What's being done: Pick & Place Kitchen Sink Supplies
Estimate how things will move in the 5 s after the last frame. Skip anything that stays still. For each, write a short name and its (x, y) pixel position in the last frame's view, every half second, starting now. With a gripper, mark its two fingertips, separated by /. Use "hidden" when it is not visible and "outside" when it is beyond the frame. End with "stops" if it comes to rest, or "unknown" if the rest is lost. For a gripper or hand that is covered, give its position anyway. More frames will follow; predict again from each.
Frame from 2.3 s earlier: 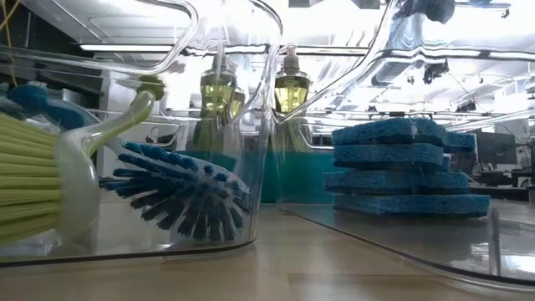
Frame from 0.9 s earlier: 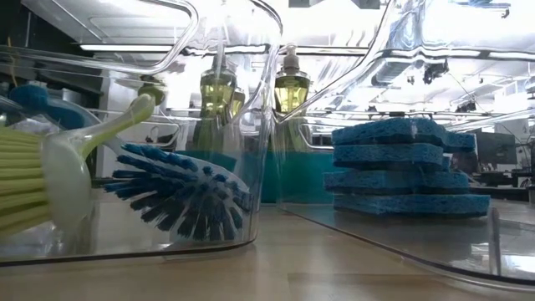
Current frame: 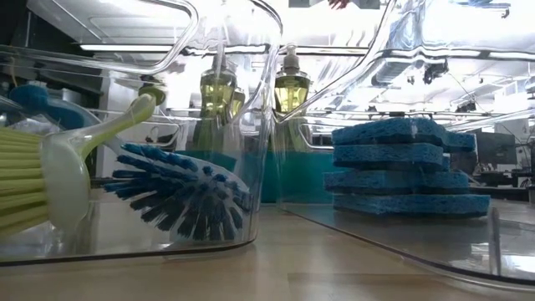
green dish brush: (55, 167) (55, 167) (55, 167) (55, 167) (57, 162) (61, 160) stops

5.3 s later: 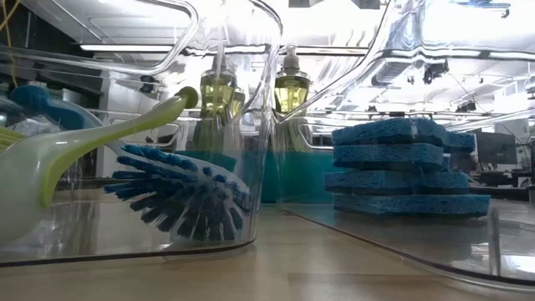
green dish brush: (64, 161) (64, 161) (64, 161) (64, 161) (62, 160) (59, 159) (73, 139) (84, 122) (88, 117) (83, 116) (71, 118)
blue dish brush: (155, 174) (155, 174) (155, 174) (155, 174) (155, 175) (155, 176) (125, 185) (102, 195) (97, 201) (94, 205) (94, 205)
clear plastic brush bin: (132, 135) (132, 135) (132, 135) (132, 135) (132, 135) (132, 135) (122, 140) (113, 145) (109, 147) stops
red dish brush: hidden hidden hidden (143, 41) (163, 75) (184, 107) (174, 111) (155, 109) (148, 107) (147, 112) (152, 124)
robot's left gripper: outside outside outside outside (211, 9)/(212, 2) (220, 38)/(223, 29) (215, 34)/(218, 21) (191, 40)/(192, 26) (180, 46)/outside (150, 42)/outside (113, 57)/outside

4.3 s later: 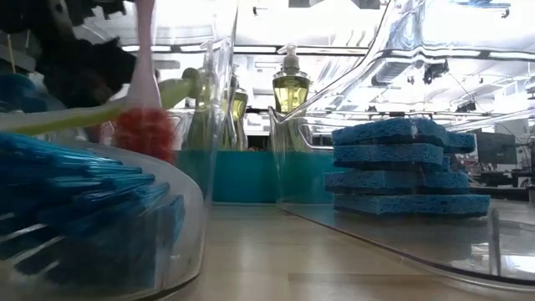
green dish brush: (90, 114) (71, 119) (71, 117) (71, 117) (70, 116) stops
red dish brush: (144, 105) (152, 122) stops
robot's left gripper: (159, 41)/outside (129, 49)/outside (112, 47)/outside (126, 38)/(120, 1) (133, 37)/outside (139, 27)/outside (136, 37)/(136, 12) (153, 76)/(154, 65) (155, 114)/(150, 113) (154, 143)/(146, 145) (153, 147)/(153, 148)

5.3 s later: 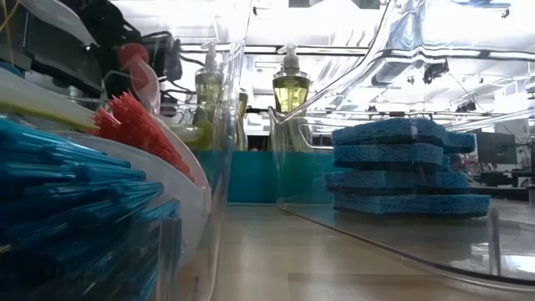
robot's left gripper: (148, 154)/(151, 156) (146, 154)/(151, 158) (144, 153)/(151, 157) (144, 156)/(154, 159) (157, 153)/(166, 154) (152, 155)/(168, 153) (143, 172)/(164, 168) (145, 173)/(158, 174) (142, 185)/(149, 188) (141, 187)/(142, 188) (122, 179)/(123, 180)

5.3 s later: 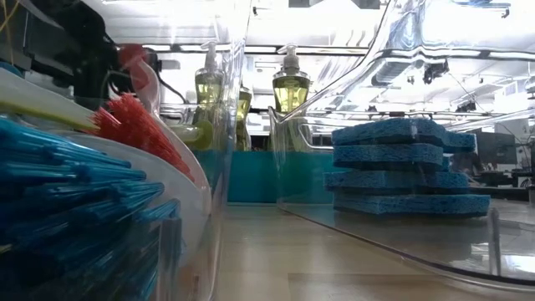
red dish brush: hidden hidden (130, 90) (188, 28) (203, 12) (210, 8) hidden hidden hidden hidden hidden
robot's left gripper: (98, 171)/(98, 172) (100, 153)/(100, 154) (125, 108)/(126, 107) (159, 36)/(160, 35) (190, 7)/(191, 6) (200, 17)/(200, 16) outside outside outside outside outside

